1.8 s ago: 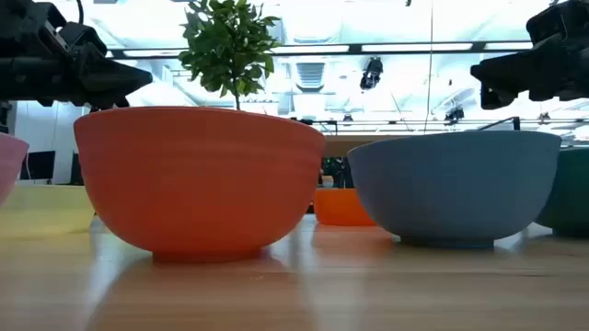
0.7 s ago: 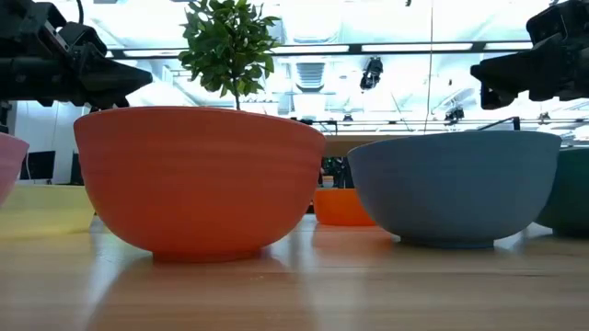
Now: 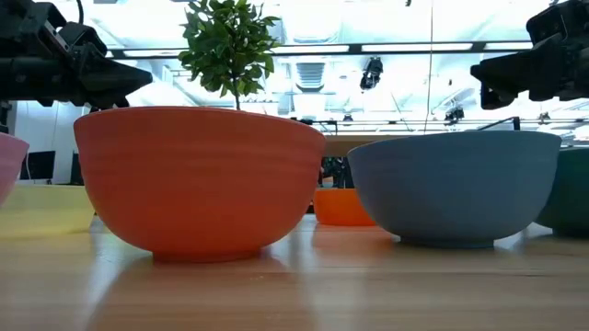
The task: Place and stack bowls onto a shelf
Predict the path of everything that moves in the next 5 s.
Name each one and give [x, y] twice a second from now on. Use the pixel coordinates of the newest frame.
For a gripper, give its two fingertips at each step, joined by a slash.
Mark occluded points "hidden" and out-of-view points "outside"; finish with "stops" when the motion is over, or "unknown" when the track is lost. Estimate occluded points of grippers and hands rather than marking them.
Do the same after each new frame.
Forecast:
robot's left gripper: [150, 79]/[150, 79] [150, 79]/[150, 79] [150, 68]/[150, 68] outside outside outside outside [186, 9]/[186, 9] [187, 13]/[187, 13] [182, 11]/[182, 11] [183, 12]/[183, 12]
robot's right gripper: [481, 87]/[474, 90] [481, 87]/[474, 90] [478, 76]/[472, 83] outside/[467, 8] [426, 15]/[424, 24] [415, 35]/[415, 42] [387, 35]/[387, 41] [339, 36]/[341, 42] [282, 75]/[283, 79] [251, 125]/[251, 128] [316, 160]/[316, 163]

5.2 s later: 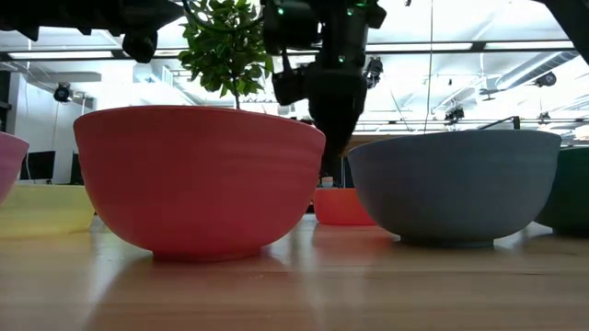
orange translucent bowl: [351, 207] [351, 207] [346, 204] [328, 131] [330, 79] [392, 105] [424, 120] [437, 127] stops
robot's right gripper: [328, 175]/[328, 176] [336, 210]/[338, 208] [340, 204]/[340, 204] [320, 123]/[320, 123] [333, 47]/[333, 47] [403, 107]/[403, 107] [425, 122]/[425, 122] [427, 126]/[428, 126] [420, 110]/[424, 110] [390, 52]/[391, 57] [379, 55]/[376, 62]

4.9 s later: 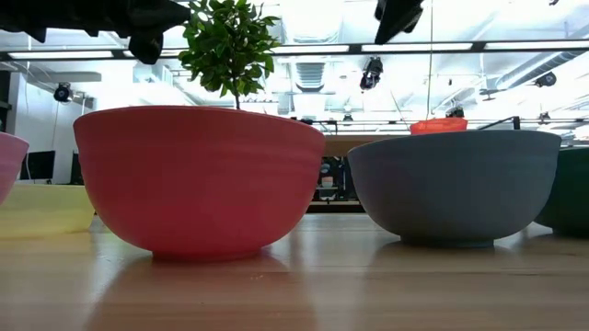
gray bowl: [454, 188] [454, 188] [454, 188] [454, 188] [454, 188] [435, 173] [339, 42] [353, 92] [357, 113] [355, 116] [352, 118]
robot's right gripper: [381, 40]/[378, 47] [382, 113]/[378, 119] [376, 141]/[375, 142] [384, 151]/[374, 155] [393, 190]/[384, 191] [390, 157]/[390, 157] [335, 69]/[335, 70] [364, 107]/[364, 107] [369, 129]/[369, 129] [364, 130]/[367, 133] [356, 109]/[362, 114]

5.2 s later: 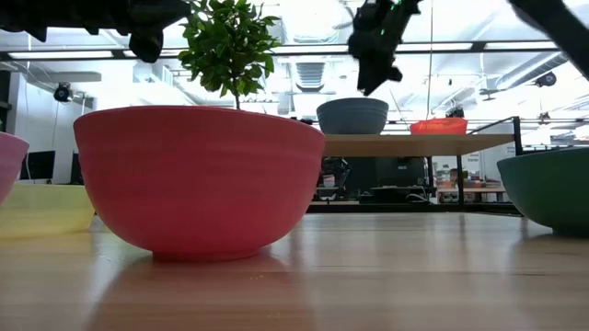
lime translucent bowl: hidden hidden hidden hidden hidden hidden hidden hidden hidden [234, 84] [302, 34]
robot's left gripper: [190, 10]/[190, 10] [190, 10]/[190, 10] [204, 41]/[204, 41] [187, 129]/[187, 129] [151, 161]/[153, 161] [147, 181]/[155, 185] [153, 196]/[159, 200] [154, 202]/[157, 204] [158, 184]/[158, 184] [232, 71]/[232, 71] outside
robot's right gripper: [360, 89]/[365, 94] [360, 24]/[360, 30] outside/[390, 2] [404, 18]/[401, 24] [404, 22]/[401, 28] [404, 22]/[401, 28] [404, 23]/[401, 28] [405, 23]/[401, 29] outside/[420, 1] [422, 3]/[417, 9] outside

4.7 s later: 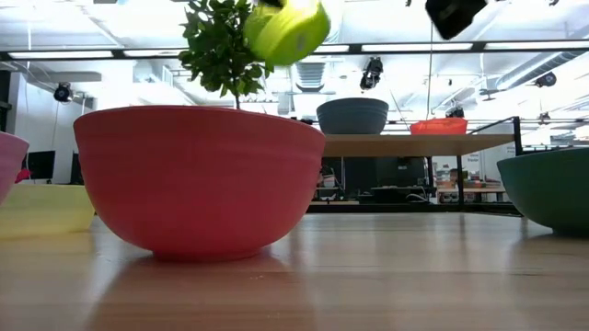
lime translucent bowl: [286, 28] [312, 38] [337, 48] [353, 56] [361, 48] [364, 40] [368, 41] [386, 50] [403, 62] [418, 88] [433, 115]
robot's left gripper: [281, 4]/[281, 4] outside [327, 19]/[327, 19] [334, 29]/[334, 29] outside outside [343, 13]/outside outside outside [258, 1]/outside [253, 15]/outside
robot's right gripper: outside outside outside outside outside/[386, 2] [413, 5]/[405, 9] [407, 9]/[407, 9] [396, 43]/[396, 43] [410, 54]/[410, 54] [432, 99]/[432, 99] [426, 114]/[426, 114]

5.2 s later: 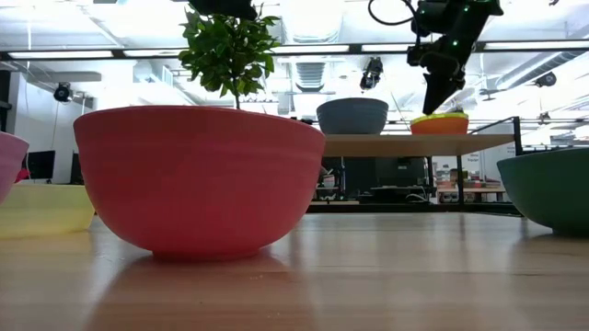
dark green bowl: [580, 190] [580, 190] [580, 190] [580, 190] [580, 190] [580, 190] [580, 190] [580, 190] [555, 173] [430, 74] [346, 20]
robot's left gripper: [253, 15]/outside [255, 33]/[254, 17] [253, 86]/[252, 76] [250, 125]/[249, 119] [250, 125]/[248, 119] [247, 125]/[244, 121] [244, 126]/[239, 123] [243, 85]/[240, 82] [230, 32]/[233, 22] [210, 16]/[212, 0] [210, 18]/[212, 3]
robot's right gripper: [425, 114]/[426, 115] [418, 77]/[419, 82] [434, 51]/[433, 55] [432, 54]/[430, 58] [457, 78]/[456, 84] [523, 103]/[524, 107] [541, 121]/[545, 131] [551, 166]/[555, 167] [552, 174]/[552, 174] [440, 24]/[440, 24] [348, 8]/[348, 8]

